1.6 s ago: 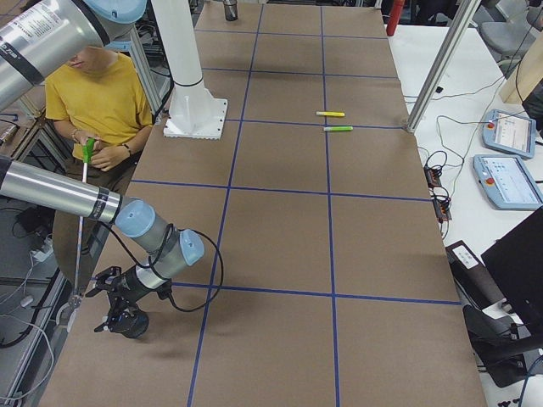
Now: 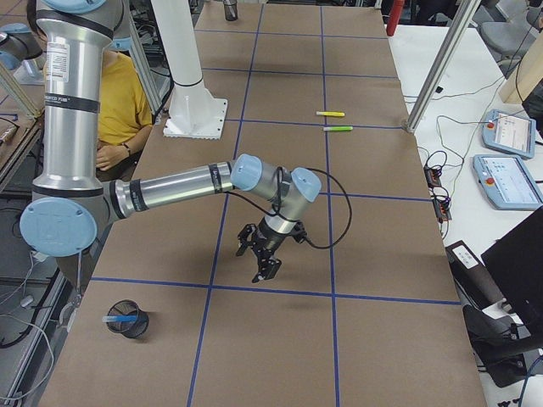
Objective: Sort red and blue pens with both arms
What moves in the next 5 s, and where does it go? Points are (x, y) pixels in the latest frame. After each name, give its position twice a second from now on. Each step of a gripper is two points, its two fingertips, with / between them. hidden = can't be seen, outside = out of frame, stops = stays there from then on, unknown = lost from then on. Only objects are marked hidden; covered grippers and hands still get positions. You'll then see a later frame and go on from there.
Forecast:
robot's right gripper: (243, 254)/(259, 278) (292, 228)/(307, 251) (315, 228)/(322, 253) (296, 254)/(298, 283) (291, 255)/(292, 284) stops

